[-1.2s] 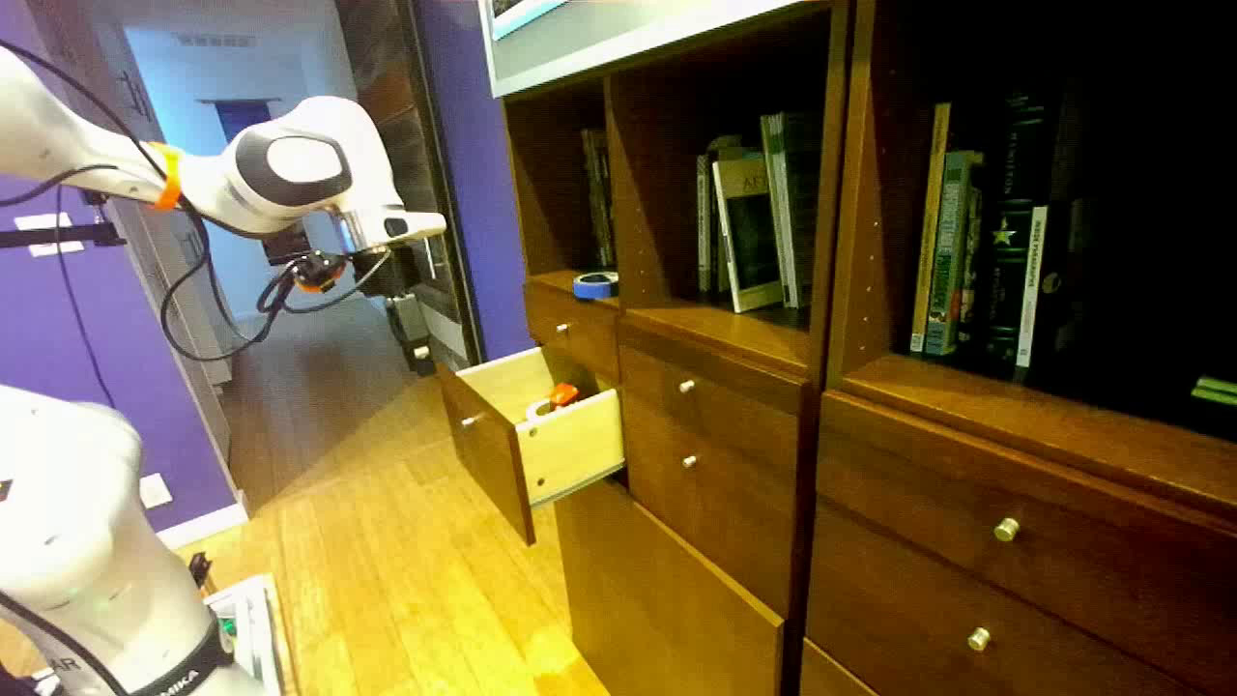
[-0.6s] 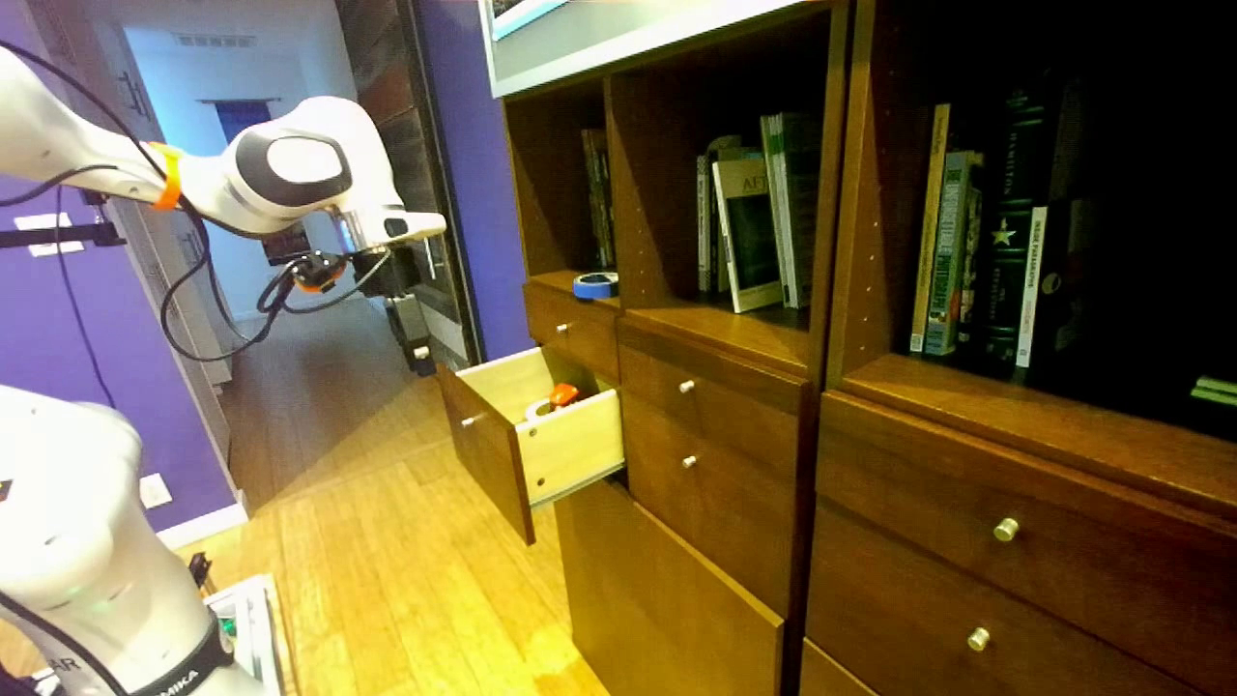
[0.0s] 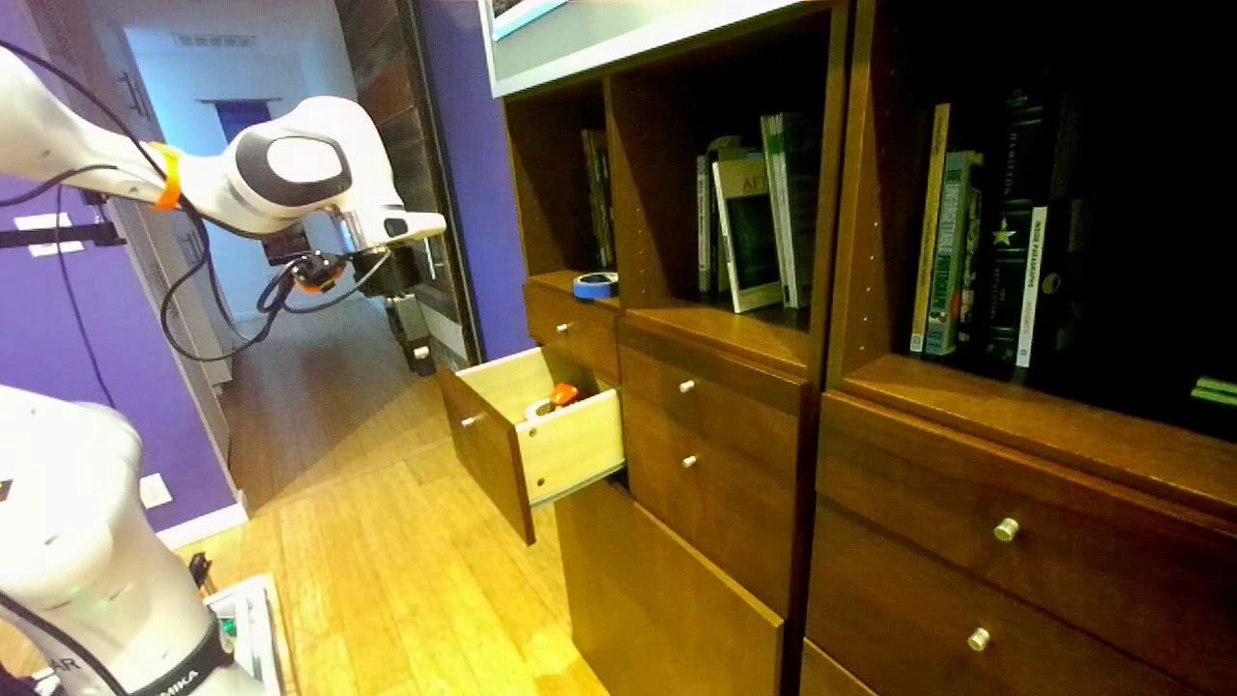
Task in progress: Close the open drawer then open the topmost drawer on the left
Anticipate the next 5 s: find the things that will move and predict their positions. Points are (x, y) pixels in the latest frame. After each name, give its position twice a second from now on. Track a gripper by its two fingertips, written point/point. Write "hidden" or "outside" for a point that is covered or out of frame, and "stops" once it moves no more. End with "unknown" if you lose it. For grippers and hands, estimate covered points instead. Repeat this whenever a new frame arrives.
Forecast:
deep wooden drawer with silver knob: (535, 431) (535, 431) (535, 431) (535, 431) (540, 430) (557, 424) (575, 415) (588, 409) stops
gripper: (429, 373)/(421, 368) (417, 377)/(406, 368) (441, 404)/(424, 389) (466, 428)/(459, 421) (490, 433)/(490, 433) (517, 429)/(517, 429) (545, 409)/(545, 408) (567, 397)/(567, 397) (578, 394)/(578, 393) (545, 382)/(538, 378) (533, 322)/(513, 315)

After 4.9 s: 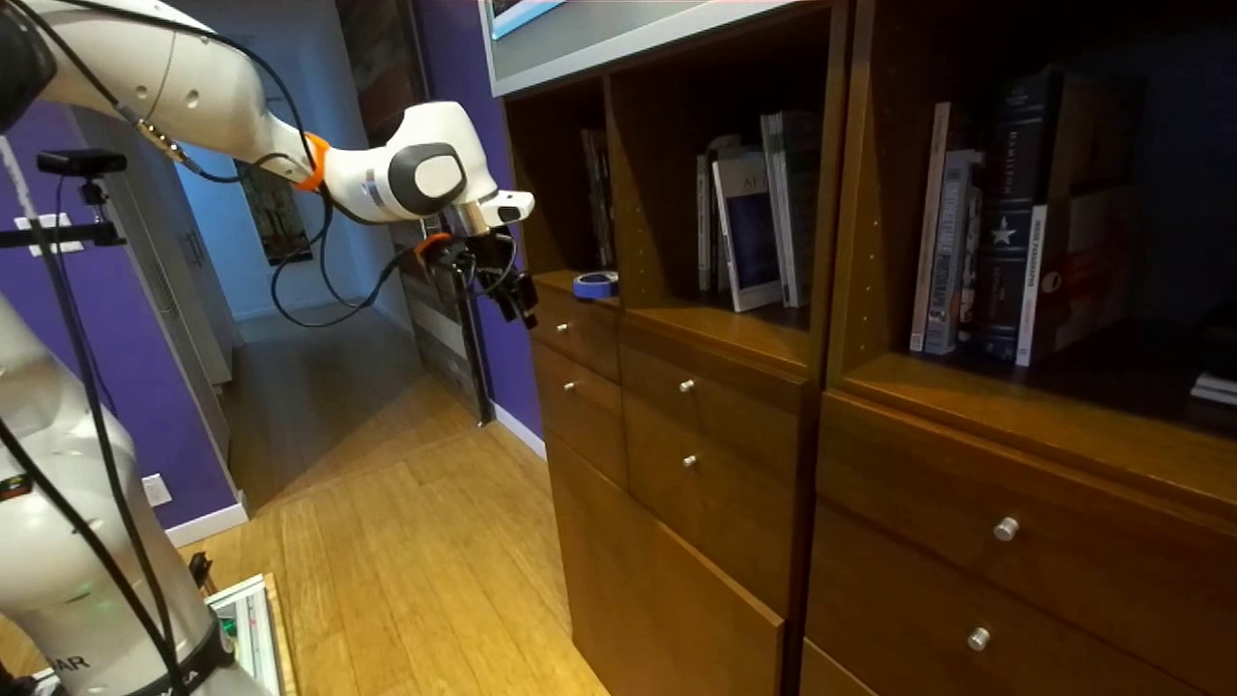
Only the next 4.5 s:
shallow wooden drawer with silver knob: (590, 327) (590, 327) (590, 327) (590, 327) (590, 327) (585, 329) (561, 340) (539, 350) stops
gripper: (533, 327)/(515, 319) (533, 320)/(509, 309) (551, 328)/(539, 322) (561, 328)/(548, 322) (567, 333)/(558, 329) (562, 333)/(559, 332) (521, 345)/(518, 343) (469, 370)/(463, 365) (436, 370)/(420, 360) (412, 264)/(389, 259)

